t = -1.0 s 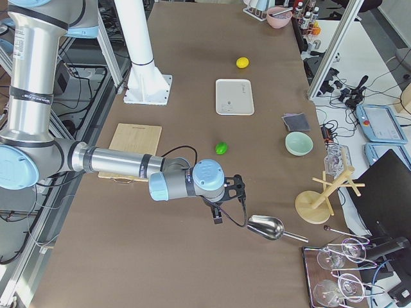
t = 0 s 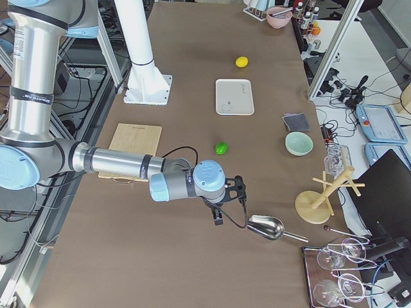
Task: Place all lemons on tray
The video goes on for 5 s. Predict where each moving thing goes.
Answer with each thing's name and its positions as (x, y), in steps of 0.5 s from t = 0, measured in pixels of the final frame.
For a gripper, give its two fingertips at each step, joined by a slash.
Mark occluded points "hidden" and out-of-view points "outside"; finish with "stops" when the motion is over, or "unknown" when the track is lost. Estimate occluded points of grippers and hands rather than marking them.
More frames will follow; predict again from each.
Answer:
robot's left gripper: outside/(233, 2) outside/(233, 1) outside/(233, 1) outside/(234, 1) outside/(234, 3) (240, 8)/(240, 12) (240, 29)/(243, 33) (235, 46)/(242, 49) (235, 55)/(242, 59) (235, 59)/(242, 64) (236, 62)/(243, 67)
robot's right gripper: (215, 196)/(219, 218) (215, 195)/(219, 217) (215, 191)/(220, 214) (216, 192)/(221, 214) (217, 191)/(222, 214) (230, 173)/(234, 194) (240, 141)/(243, 159) (236, 126)/(242, 141) (231, 124)/(238, 137) (227, 126)/(234, 139) (222, 134)/(229, 147)

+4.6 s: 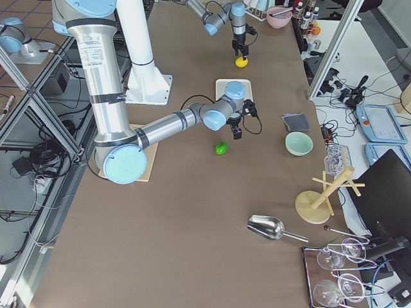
yellow lemon: (241, 62) (242, 63) (243, 63) (245, 63) (247, 62) hidden (243, 81) stops
green lime: (221, 148) (220, 147) (218, 145) (221, 142) (225, 136) (233, 113) (237, 103) hidden hidden hidden (238, 101)
robot's left gripper: (235, 60)/(242, 64) (237, 63)/(243, 67) (239, 64)/(244, 68) (240, 63)/(246, 67) (243, 65)/(248, 68) (237, 76)/(241, 79) (236, 80)/(240, 84) (241, 69)/(246, 74) (245, 41)/(246, 47) (247, 15)/(245, 21) (239, 7)/(236, 13)
robot's right gripper: (226, 127)/(233, 141) (221, 135)/(227, 147) (216, 141)/(222, 152) (216, 143)/(221, 151) (227, 126)/(231, 133) (234, 100)/(237, 107) (236, 95)/(238, 102) (237, 91)/(240, 103) (252, 109)/(255, 123) (256, 156)/(263, 173) (238, 194)/(244, 215)

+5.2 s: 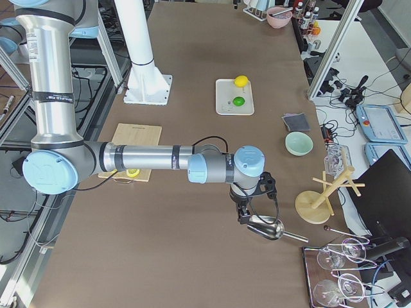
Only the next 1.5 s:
robot's right gripper: (235, 197)/(241, 219) (230, 199)/(235, 221) (227, 200)/(231, 223) (226, 202)/(230, 224)

